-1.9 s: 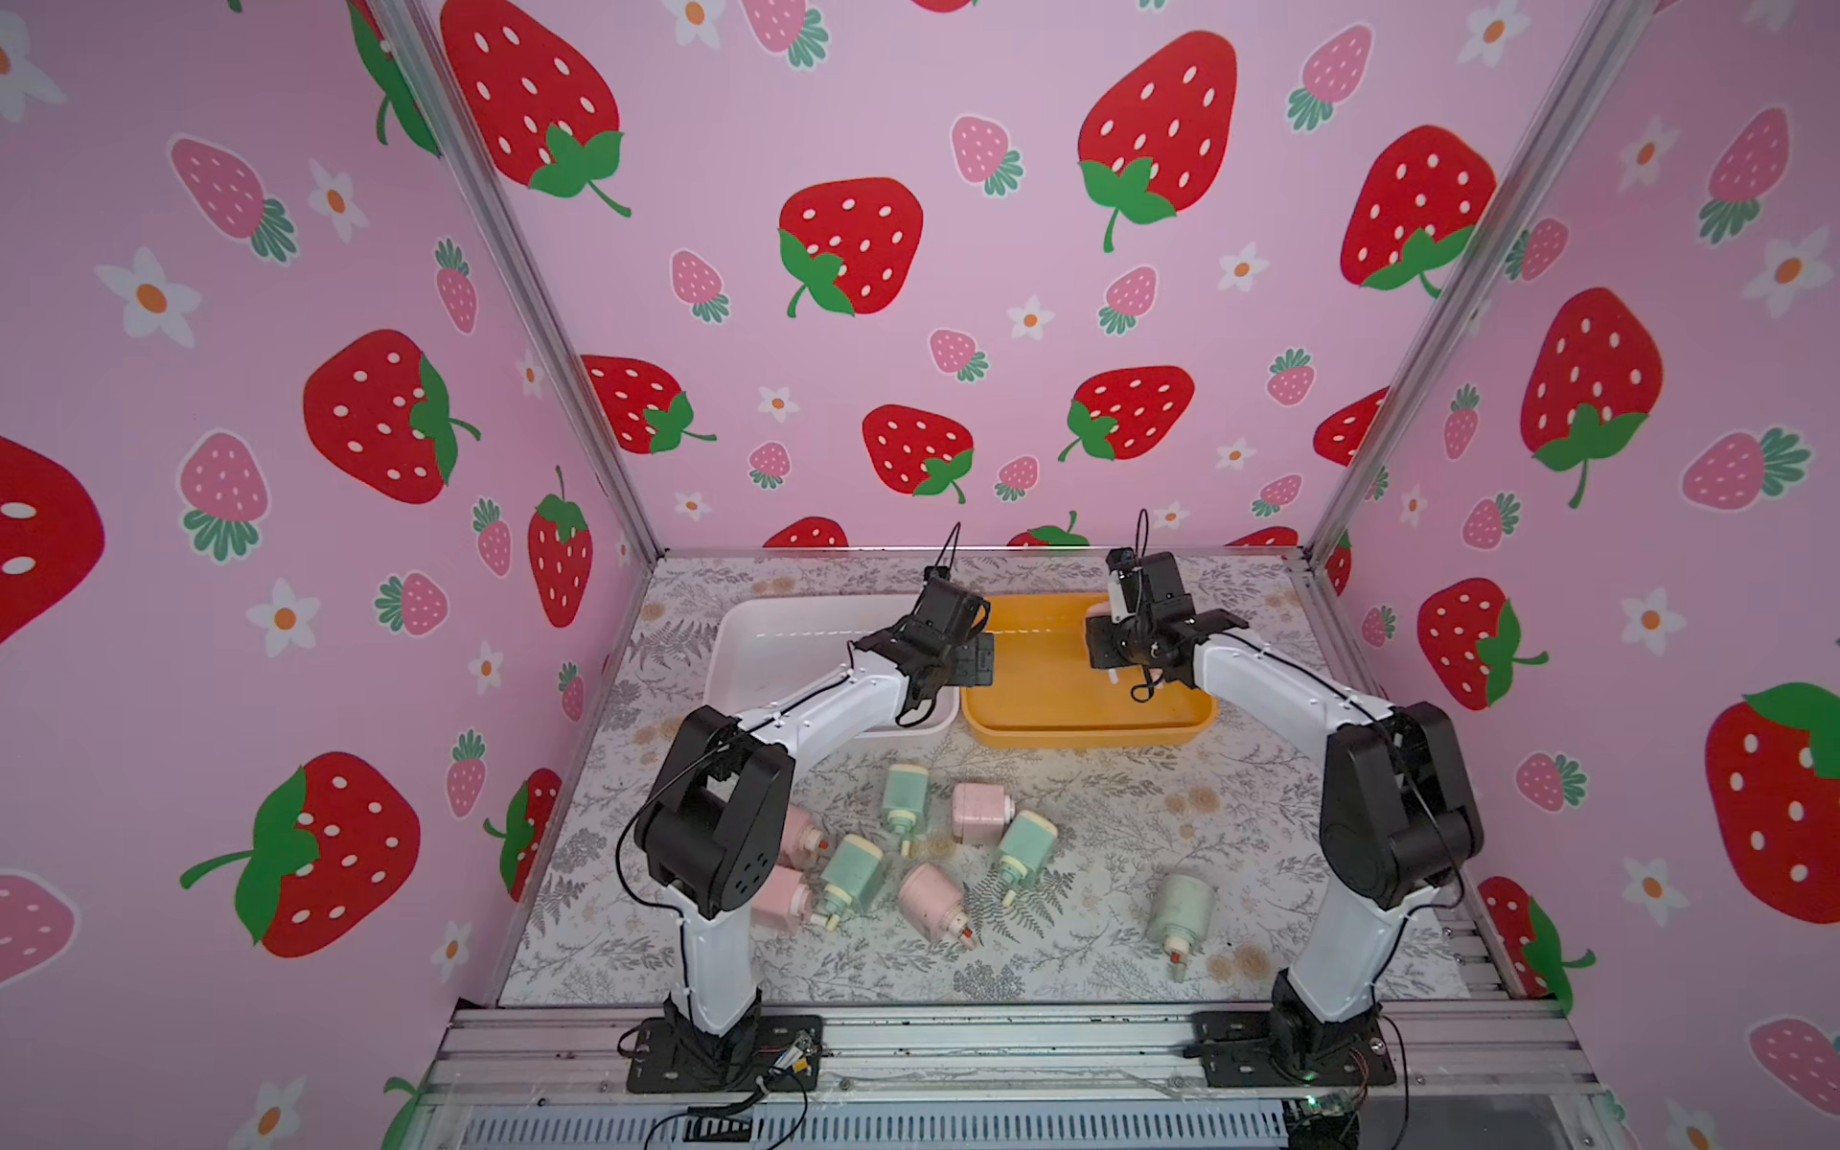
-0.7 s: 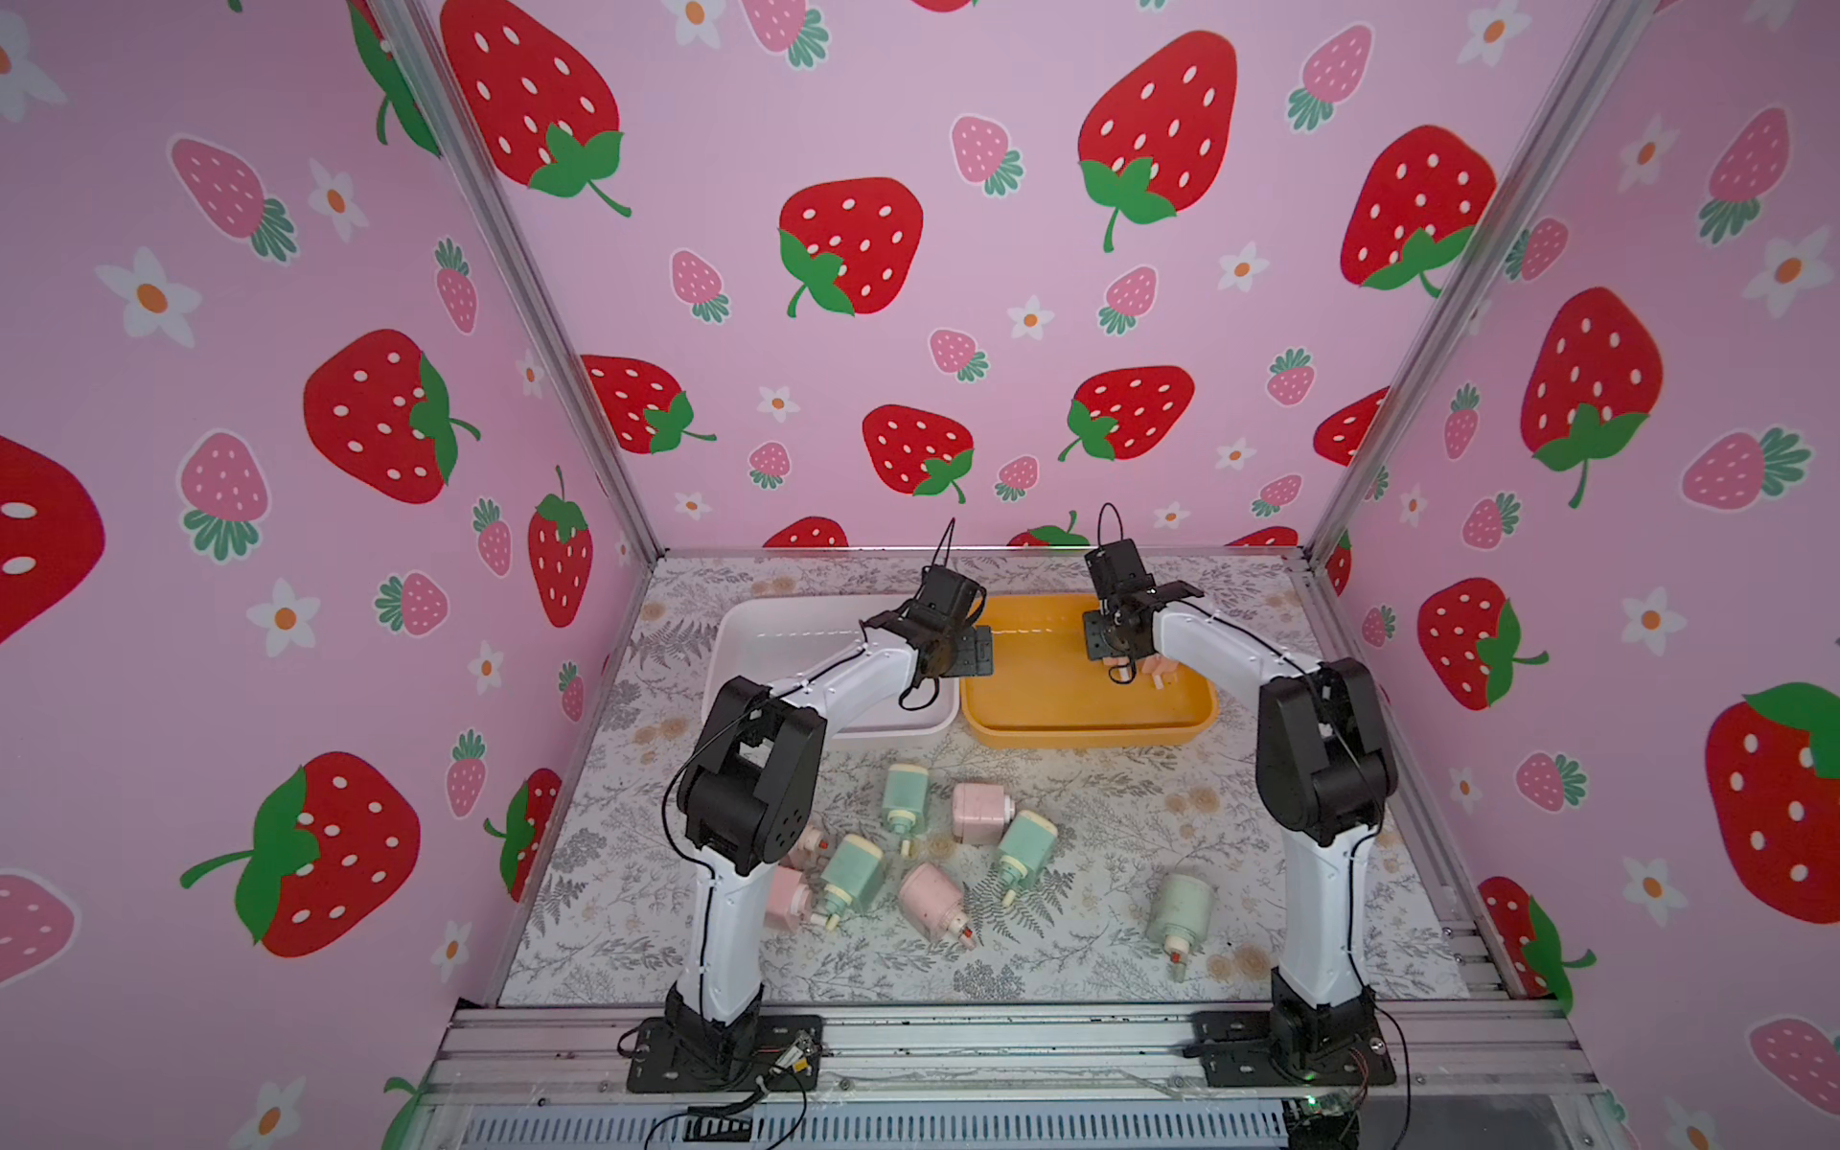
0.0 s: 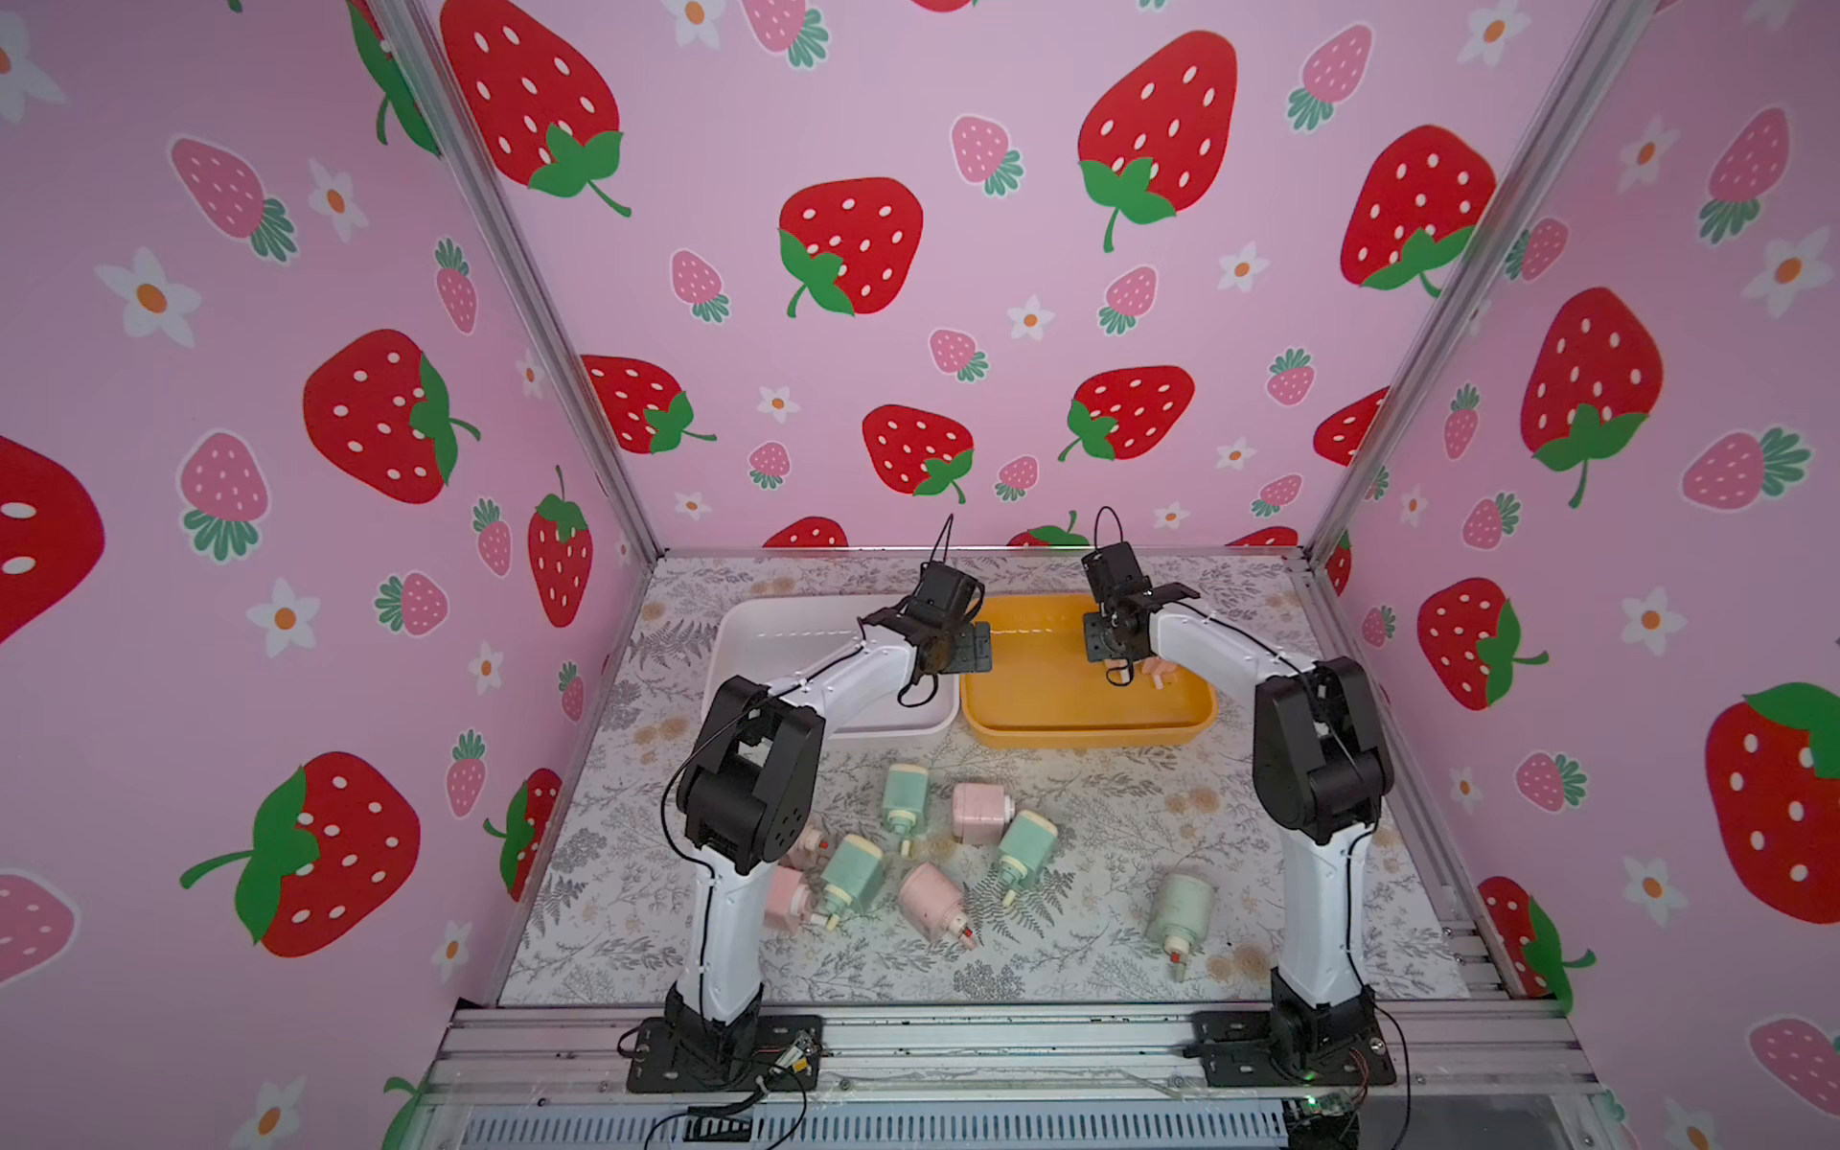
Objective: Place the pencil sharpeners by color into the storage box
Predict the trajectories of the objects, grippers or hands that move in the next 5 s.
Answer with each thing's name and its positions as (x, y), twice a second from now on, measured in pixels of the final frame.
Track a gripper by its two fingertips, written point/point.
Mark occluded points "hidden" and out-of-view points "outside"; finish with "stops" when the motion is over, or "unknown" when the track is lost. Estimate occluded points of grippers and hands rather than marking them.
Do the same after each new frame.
robot's left gripper: (916, 651)/(978, 647) (914, 651)/(976, 646) (912, 654)/(974, 649) (911, 655)/(972, 651) (910, 661)/(972, 658) (908, 663)/(970, 659) (908, 663)/(969, 659) (907, 662)/(968, 658) (909, 668)/(970, 664) (909, 640)/(975, 634) (886, 682)/(953, 675)
robot's right gripper: (1099, 638)/(1135, 635) (1098, 643)/(1139, 639) (1094, 641)/(1138, 637) (1094, 625)/(1142, 619) (1086, 627)/(1146, 607) (1094, 640)/(1150, 612) (1102, 638)/(1156, 608) (1102, 645)/(1154, 613) (1093, 646)/(1144, 613) (1066, 636)/(1126, 607) (1000, 749)/(1025, 697)

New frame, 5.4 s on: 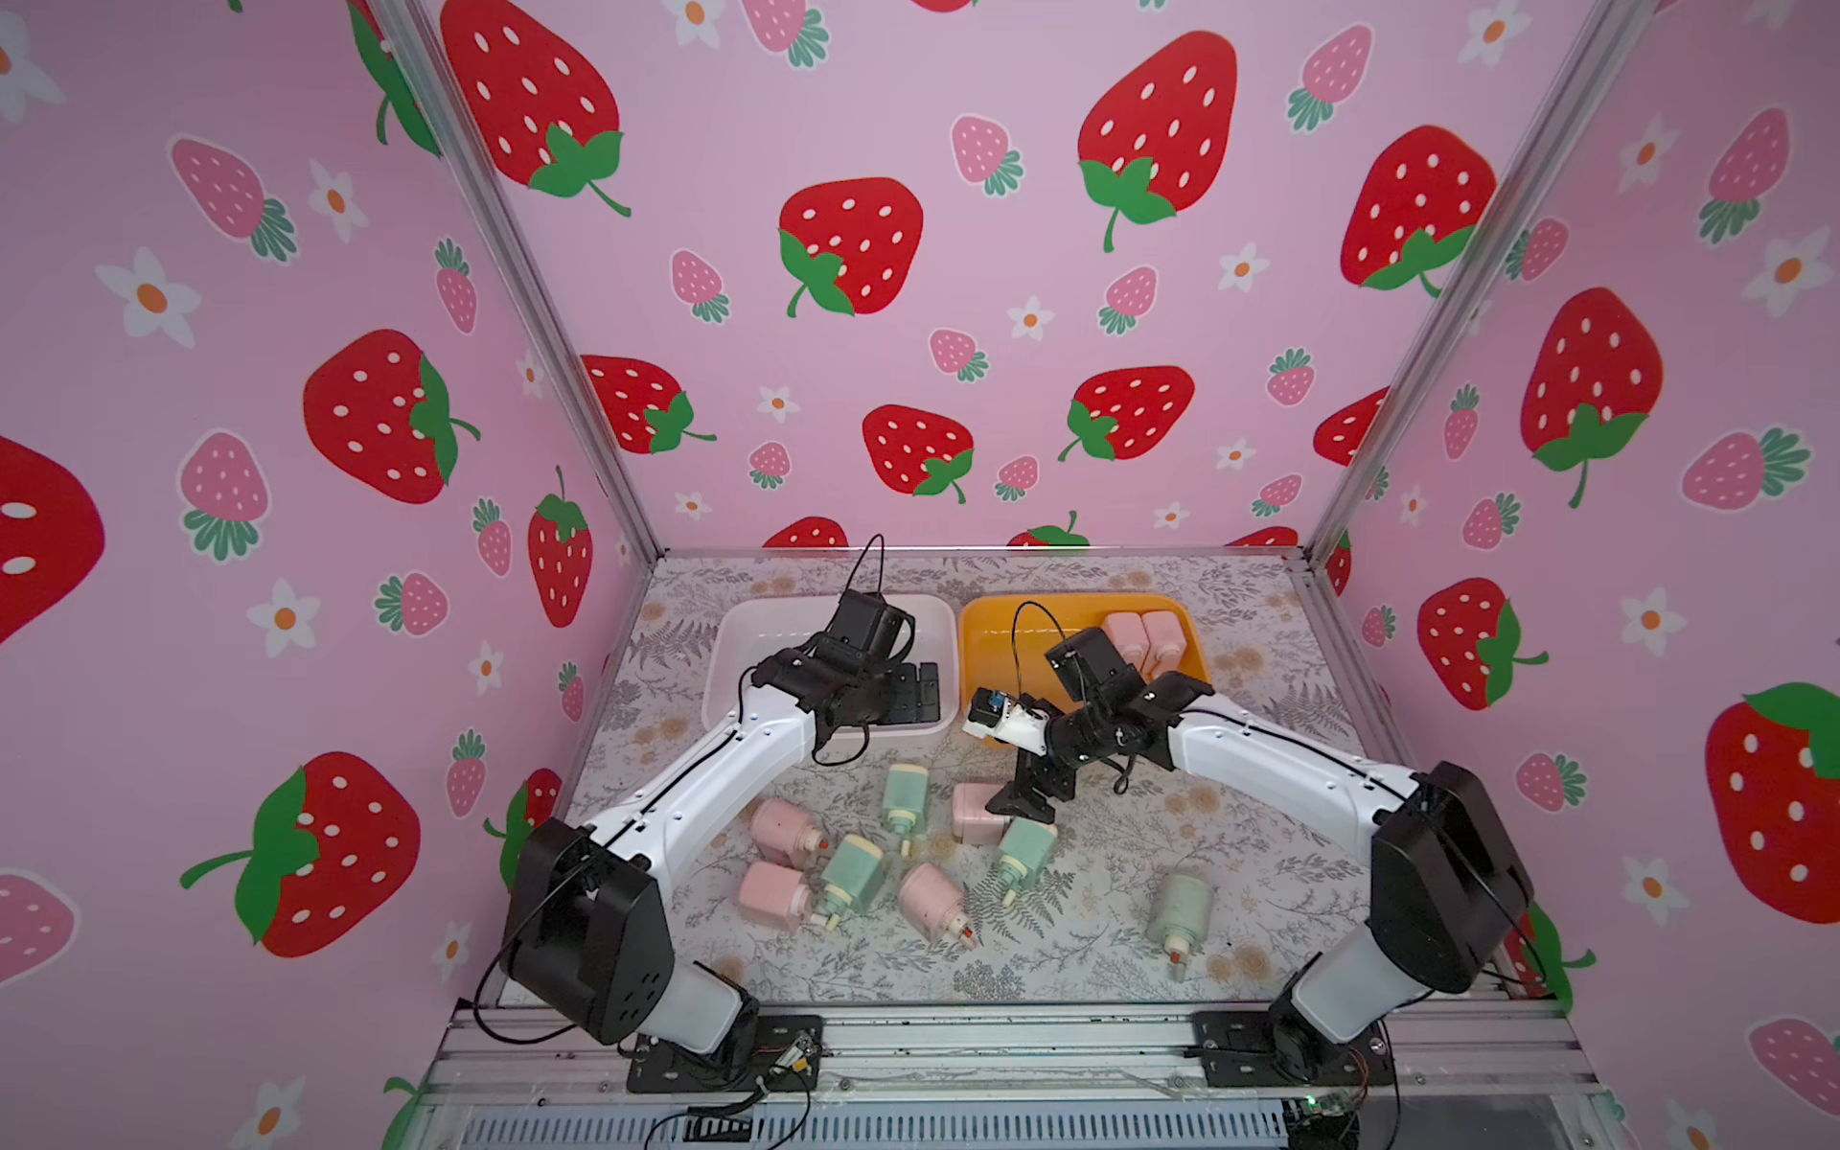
pink pencil sharpener: (980, 811) (978, 809) (975, 805) (975, 802) (984, 773) (1014, 712) (1046, 664) (1079, 638) stops
robot's left gripper: (861, 701)/(931, 695) (839, 717)/(908, 705) (832, 724)/(901, 708) (833, 725)/(901, 708) (834, 723)/(902, 706) (861, 706)/(926, 687) (893, 683)/(954, 663) (914, 676)/(973, 658) stops
robot's right gripper: (987, 810)/(995, 744) (979, 842)/(979, 778) (978, 830)/(977, 783) (978, 824)/(976, 785) (989, 806)/(984, 764) (1024, 710)/(1041, 680) (1042, 658)/(1073, 650) (1069, 621)/(1106, 618) stops

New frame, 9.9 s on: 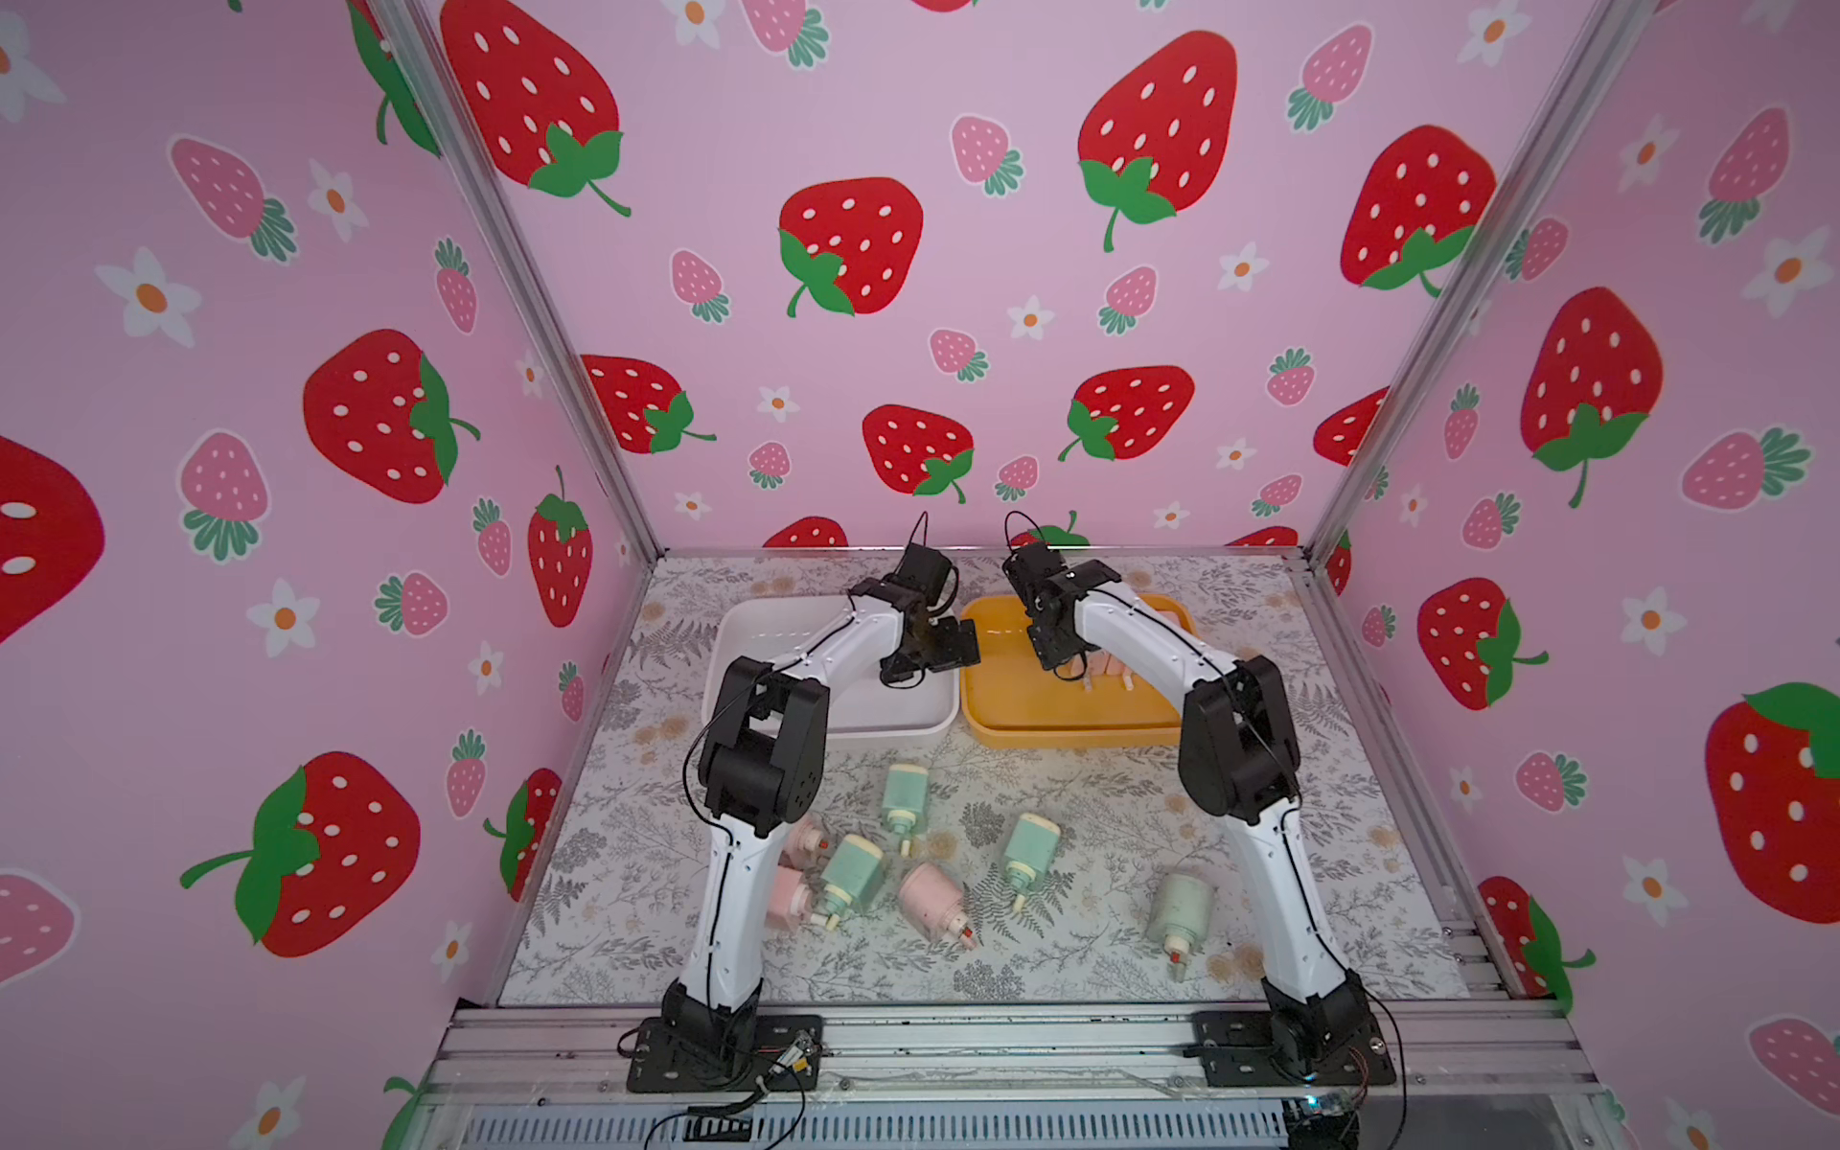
pink pencil sharpener: (934, 903) (934, 903) (934, 903) (934, 903) (935, 903) (938, 902) (946, 896) (962, 892) (975, 888) hidden hidden
robot's left gripper: (917, 670)/(975, 656) (913, 670)/(977, 663) (907, 805)/(910, 805) (873, 919)/(875, 919) (892, 935)/(895, 936) (901, 929)/(904, 930) (919, 922)/(921, 922) (937, 918)/(939, 918) (941, 907)/(945, 908) (897, 885)/(907, 884) (827, 817)/(893, 800)
robot's right gripper: (1065, 644)/(1123, 622) (1066, 623)/(1135, 614) (1065, 637)/(1134, 631) (1076, 651)/(1145, 646) (1083, 650)/(1153, 646) (1083, 648)/(1153, 645) (1048, 681)/(1110, 664) (1007, 815)/(1053, 785) (973, 849)/(1015, 815) (947, 888)/(994, 847) (939, 894)/(983, 855)

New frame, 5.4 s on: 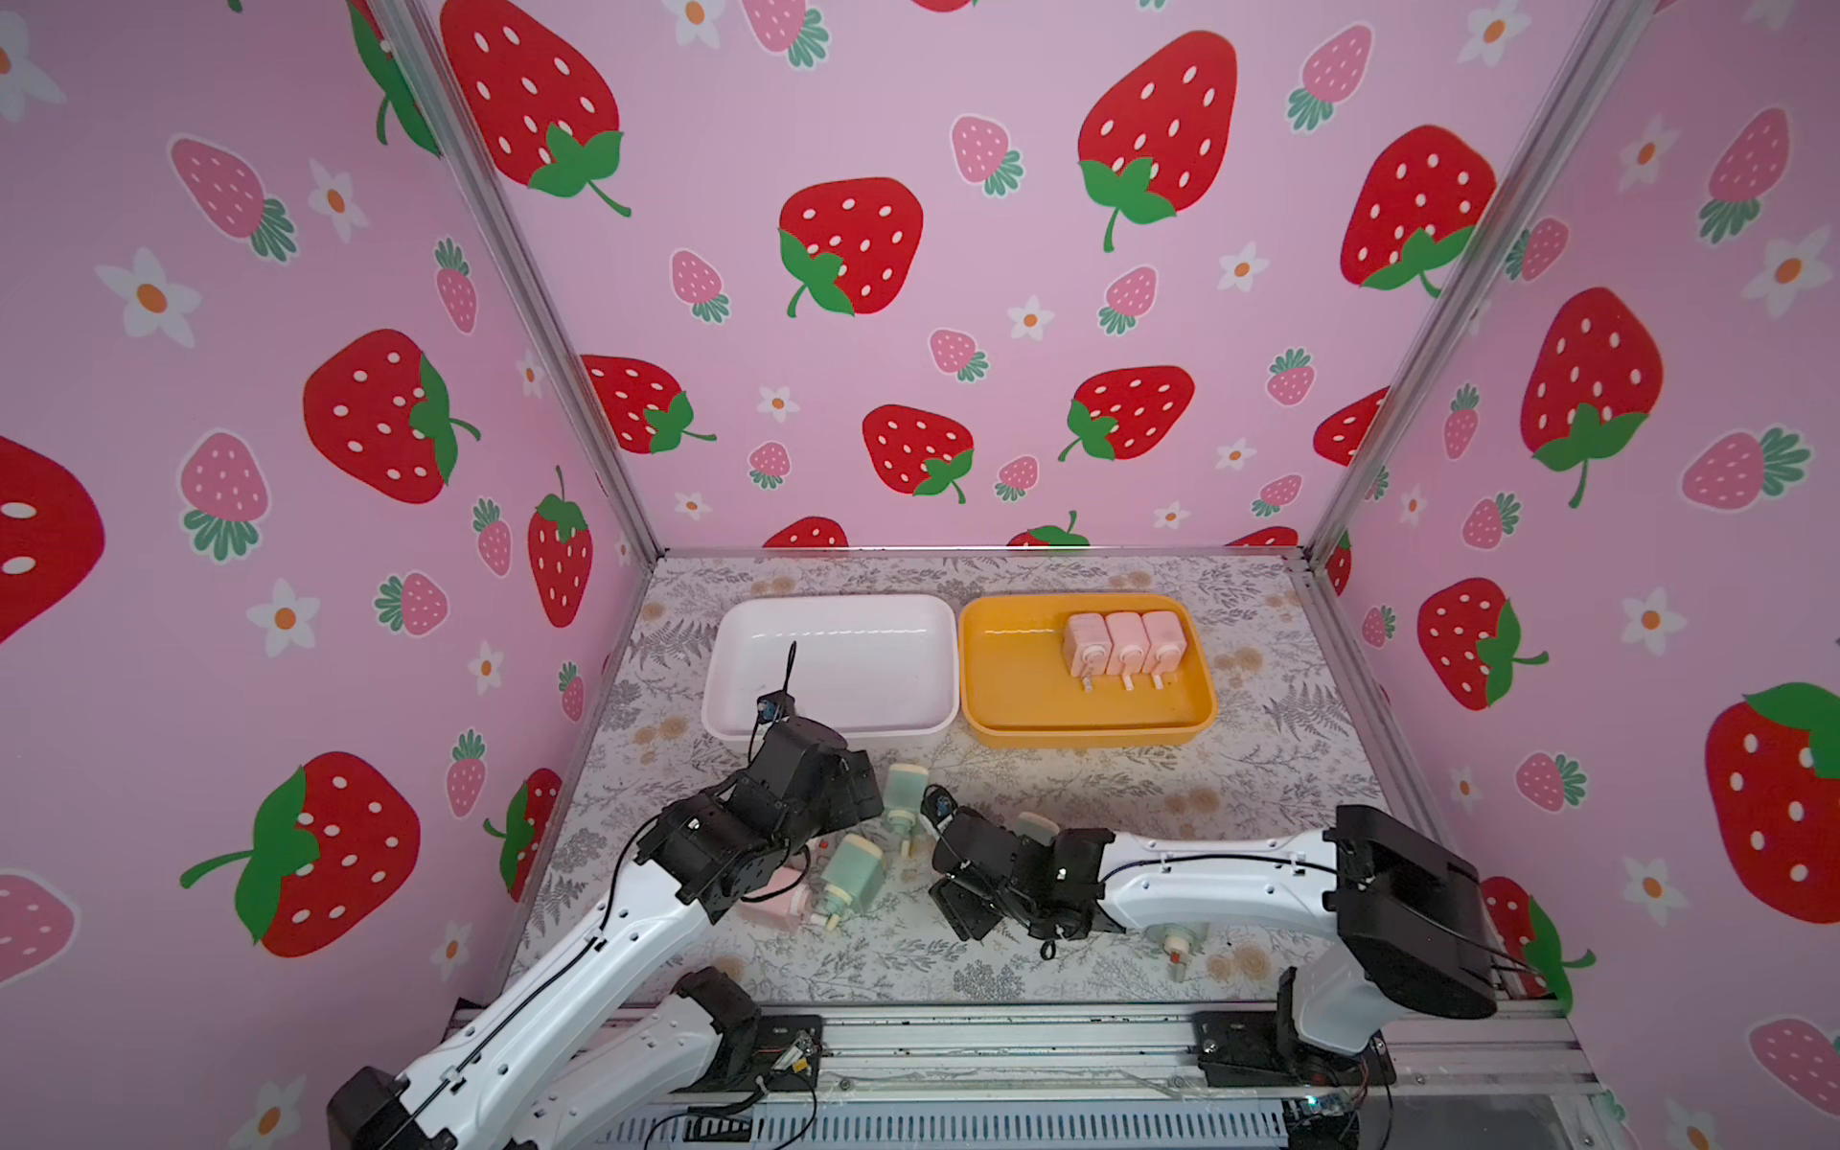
pink pencil sharpener: hidden hidden (955, 866) (966, 837) (985, 810) (1003, 782) (1042, 676) (1054, 629) stops
robot's left gripper: (792, 797)/(865, 773) (773, 798)/(846, 770) (765, 798)/(838, 769) (759, 800)/(833, 772) (759, 792)/(833, 765) (762, 786)/(836, 759) (790, 754)/(859, 726) (848, 700)/(911, 675) (887, 690)/(946, 669) (925, 677)/(983, 660) (926, 680)/(984, 663)
robot's right gripper: (936, 896)/(975, 860) (937, 899)/(969, 867) (938, 898)/(964, 860) (971, 861)/(994, 824) (982, 833)/(1001, 798) (996, 798)/(1017, 766) (1034, 674)/(1070, 657) (1024, 619)/(1062, 612) (1018, 600)/(1056, 597) (1022, 616)/(1059, 614) (1024, 627)/(1060, 623)

